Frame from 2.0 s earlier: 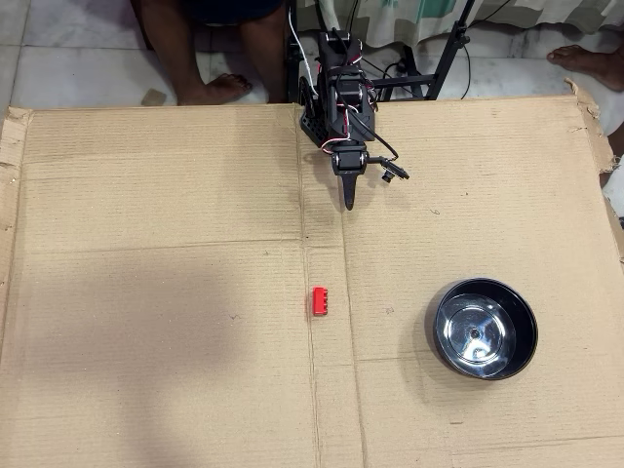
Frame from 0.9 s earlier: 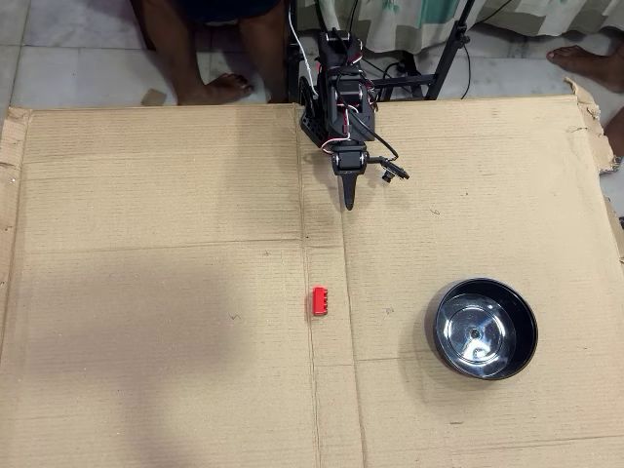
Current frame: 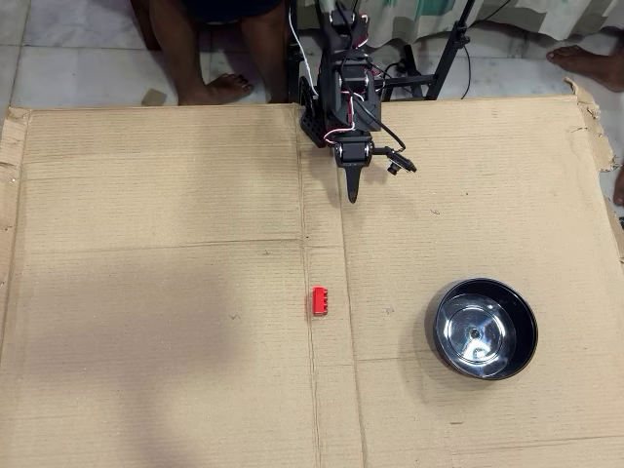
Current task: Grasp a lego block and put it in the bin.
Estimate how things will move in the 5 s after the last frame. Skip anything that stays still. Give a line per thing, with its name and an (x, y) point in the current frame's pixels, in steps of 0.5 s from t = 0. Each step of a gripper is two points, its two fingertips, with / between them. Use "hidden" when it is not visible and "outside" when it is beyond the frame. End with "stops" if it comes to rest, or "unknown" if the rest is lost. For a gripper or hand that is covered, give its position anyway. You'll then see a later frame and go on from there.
gripper: (352, 203)/(352, 203) (343, 237)/(343, 237) (328, 263)/(328, 263) (320, 269)/(308, 267) (320, 286)/(283, 281) (335, 294)/(297, 292) (336, 299)/(300, 298) (335, 301)/(300, 300) (335, 313)/(300, 312) (328, 313)/(322, 313) (340, 316)/(333, 316)

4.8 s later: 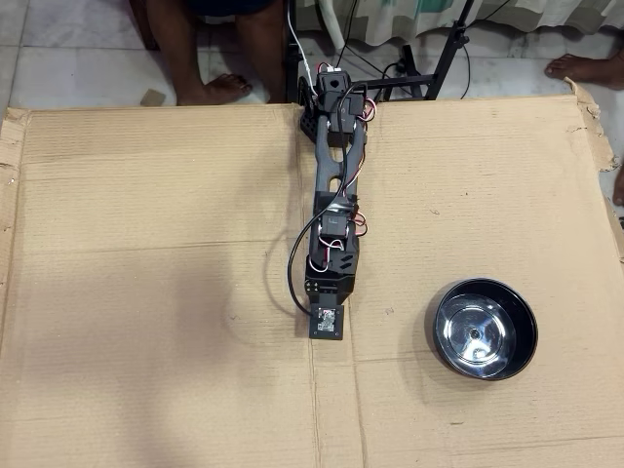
red lego block: hidden (392, 296) (436, 296) (485, 301) (494, 315) (490, 325) (478, 341) (469, 343) stops
gripper: (329, 314)/(323, 314) (375, 313)/(368, 313) (456, 306)/(449, 309) (503, 308)/(497, 311) (505, 322)/(499, 325) (506, 329)/(501, 332) (508, 330)/(485, 343) (481, 335)/(454, 347) (403, 308)/(372, 313) (351, 255)/(320, 255) (349, 225)/(320, 225)

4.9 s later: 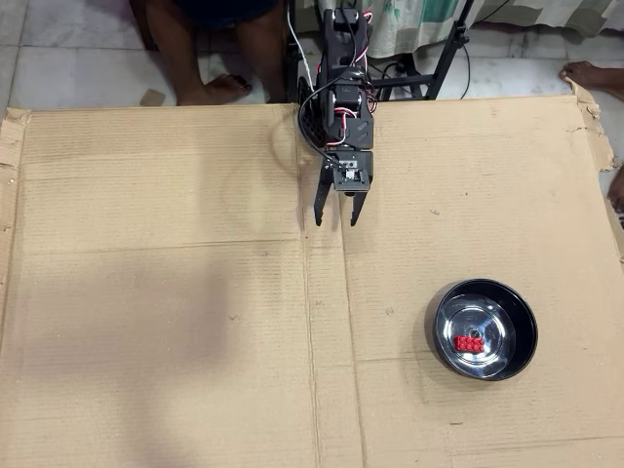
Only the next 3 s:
gripper: (350, 228)/(320, 227) (362, 223)/(333, 225) (357, 220)/(357, 220) (352, 218)/(352, 218) stops

